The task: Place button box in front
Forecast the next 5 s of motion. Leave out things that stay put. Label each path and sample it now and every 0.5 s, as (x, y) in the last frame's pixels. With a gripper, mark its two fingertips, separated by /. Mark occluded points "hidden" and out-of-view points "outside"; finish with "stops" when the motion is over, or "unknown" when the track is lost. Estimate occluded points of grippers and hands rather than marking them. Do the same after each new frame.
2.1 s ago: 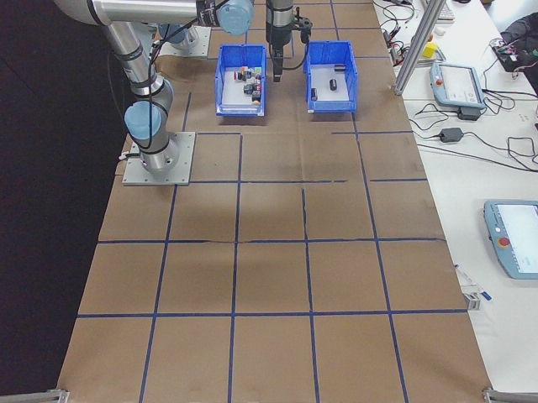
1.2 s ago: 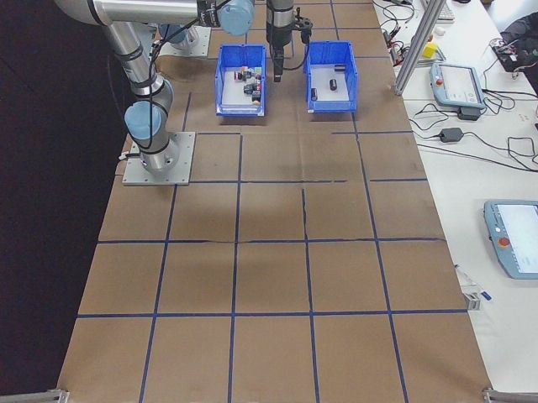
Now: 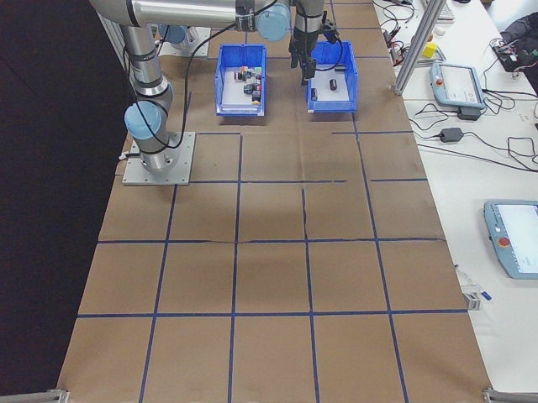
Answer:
blue bin of black cylinders: (331, 76) (331, 76) (331, 76) (331, 76) (331, 76) (331, 76) (331, 76) (333, 74) (336, 71) (343, 91) (348, 111)
robot's left gripper: outside outside outside outside/(261, 6) (220, 24)/(239, 27) (213, 39)/(232, 41) (212, 49)/(231, 51) (212, 60)/(231, 62) (212, 65)/(229, 67) (223, 73)/(223, 73) (226, 72)/(226, 72)
robot's right gripper: (294, 69)/(304, 85) (299, 72)/(317, 84) (299, 69)/(321, 77) (297, 56)/(319, 59) (296, 52)/(317, 51) (297, 60)/(317, 59) (304, 70)/(314, 69) (308, 71)/(310, 70) (312, 64)/(314, 64) (321, 75)/(324, 75) (319, 103)/(322, 103)

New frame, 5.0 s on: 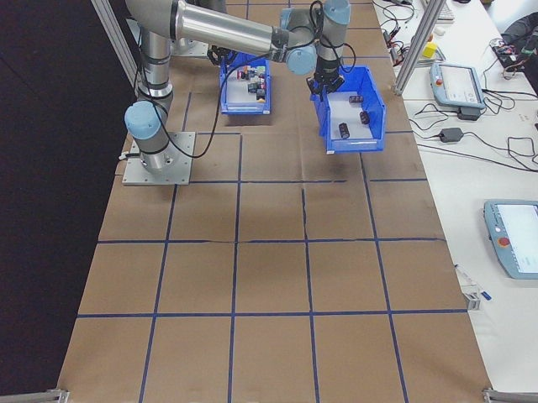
blue bin of coloured buttons: (245, 80) (270, 67) (295, 56) (326, 65) (343, 73) (341, 78) stops
blue bin of black cylinders: (350, 110) (337, 124) (324, 137) (322, 138) (320, 139) (314, 137) (295, 133) (281, 124) (275, 109) (269, 94) (266, 90)
robot's left gripper: (226, 73)/(226, 73) (241, 60)/(241, 60) (273, 51)/(273, 51) (312, 62)/(312, 62) (314, 70)/(329, 68) (310, 65)/(330, 63) (297, 27)/(316, 30) outside outside outside outside
robot's right gripper: (321, 100)/(323, 100) (303, 120)/(306, 119) (293, 127)/(296, 127) (289, 128)/(292, 128) (289, 128)/(292, 128) (287, 128)/(290, 128) (267, 123)/(270, 123) (251, 116)/(254, 116) (244, 99)/(247, 99) (242, 85)/(245, 85) (241, 82)/(244, 82)

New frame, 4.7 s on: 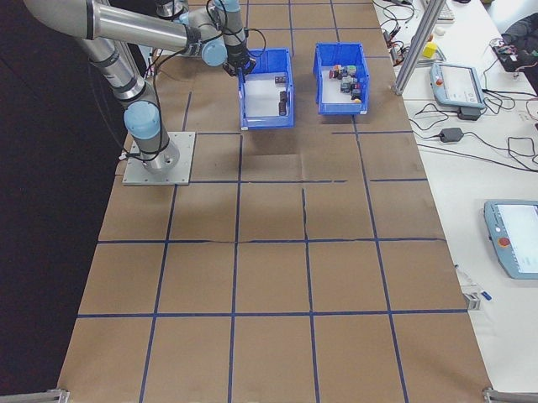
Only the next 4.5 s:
robot's right gripper: (242, 83)/(245, 82) (240, 84)/(246, 83) (235, 86)/(254, 83) (239, 79)/(260, 77) (240, 75)/(261, 76) (252, 80)/(273, 85) (273, 73)/(287, 85) (291, 66)/(294, 82) stops

